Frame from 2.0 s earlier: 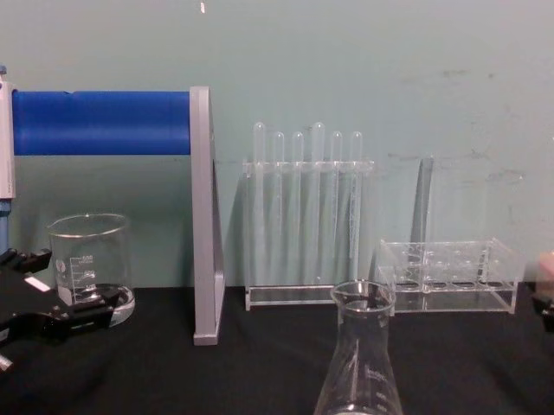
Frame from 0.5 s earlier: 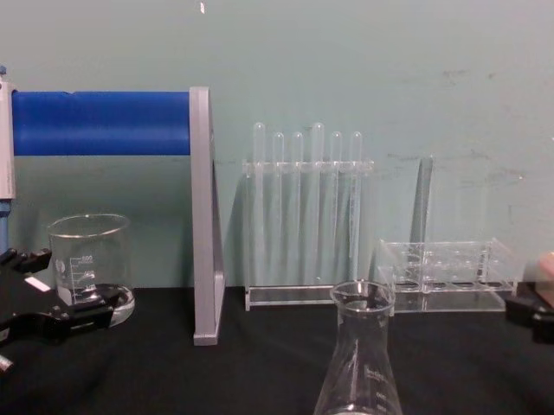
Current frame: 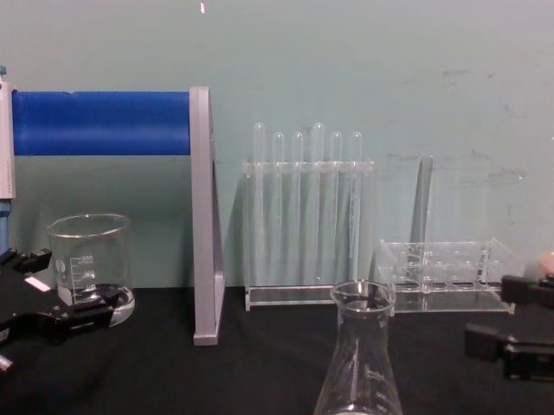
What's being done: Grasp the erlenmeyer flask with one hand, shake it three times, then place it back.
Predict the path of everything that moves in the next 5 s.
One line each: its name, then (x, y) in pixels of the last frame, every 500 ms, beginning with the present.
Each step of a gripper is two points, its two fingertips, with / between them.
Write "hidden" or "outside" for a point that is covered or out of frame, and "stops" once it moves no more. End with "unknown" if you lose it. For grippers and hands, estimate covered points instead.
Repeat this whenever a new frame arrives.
glass erlenmeyer flask: (358, 385) (358, 385) (358, 385) (358, 385) (358, 385) (358, 385) (358, 385) (357, 385) (384, 306) (470, 243) (545, 228)
robot's right gripper: (468, 334)/(505, 285) (401, 347)/(433, 300) (352, 342)/(386, 297) (335, 347)/(371, 303) (336, 347)/(372, 303) (337, 343)/(370, 304) (345, 332)/(362, 312) (344, 330)/(361, 311) (370, 224)/(392, 212) (480, 159)/(508, 152) outside

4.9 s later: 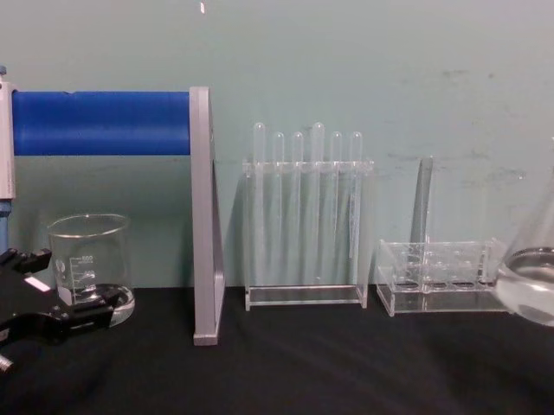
glass erlenmeyer flask: (552, 227) (481, 239) (343, 261) (388, 245) (466, 234) (464, 238) (406, 249) (380, 248) (530, 237) (552, 234) (382, 257)
robot's right gripper: outside (490, 162)/(520, 154) (302, 188)/(329, 174) (356, 172)/(383, 162) outside outside (388, 177)/(416, 169) (358, 176)/(387, 167) (525, 167)/outside outside (371, 184)/(401, 174)

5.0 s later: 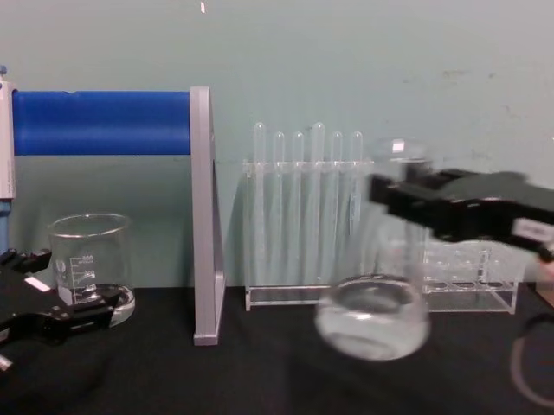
glass erlenmeyer flask: (382, 257) (408, 255) (475, 254) (517, 258) (434, 270) (351, 283) (357, 306) (362, 330) (362, 356) (359, 374) (357, 382)
robot's right gripper: (371, 184)/(401, 174) (325, 191)/(355, 180) (487, 182)/(519, 175) (540, 187)/outside (389, 201)/(419, 192) (342, 209)/(370, 198) (351, 234)/(377, 221) (349, 263)/(373, 247) (348, 295)/(370, 276) (344, 319)/(365, 297) (343, 328)/(363, 307)

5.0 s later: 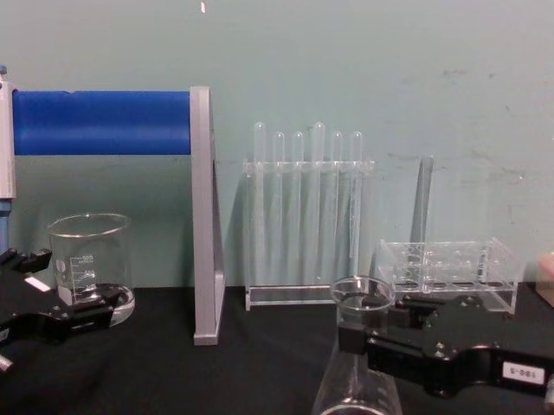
robot's right gripper: (343, 328)/(363, 307) (342, 331)/(363, 311) (341, 332)/(361, 312) (342, 332)/(362, 312) (335, 339)/(367, 308) (330, 347)/(374, 302) (330, 347)/(374, 302) (338, 357)/(379, 310) (399, 381)/(435, 329) (476, 301)/(525, 279) (458, 287)/(517, 274)

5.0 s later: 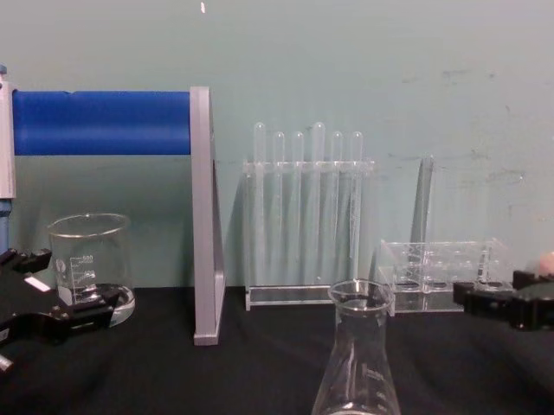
robot's right gripper: (458, 287)/(517, 274) (440, 306)/(497, 291) stops

